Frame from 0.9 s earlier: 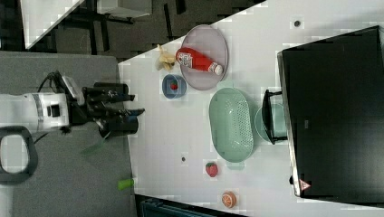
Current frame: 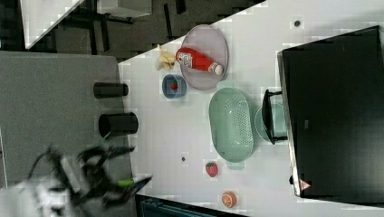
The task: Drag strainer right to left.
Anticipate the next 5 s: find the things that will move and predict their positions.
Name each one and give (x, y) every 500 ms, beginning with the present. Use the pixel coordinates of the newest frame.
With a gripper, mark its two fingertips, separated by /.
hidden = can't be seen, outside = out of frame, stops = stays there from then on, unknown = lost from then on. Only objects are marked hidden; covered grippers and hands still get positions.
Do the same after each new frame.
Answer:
green oval strainer: (231, 125) (231, 125) (231, 125) (227, 125) (222, 125) (217, 125) (205, 127) (193, 129) (182, 130) (173, 130) (165, 130)
black robot gripper: (134, 149)/(152, 177) (179, 131)/(192, 157) (222, 115)/(229, 139) (221, 114)/(227, 138) (216, 114)/(221, 138) (211, 115)/(215, 138) (199, 118)/(202, 139) (190, 119)/(192, 140) (181, 120)/(183, 141) (173, 121)/(174, 141) (166, 122)/(167, 140)

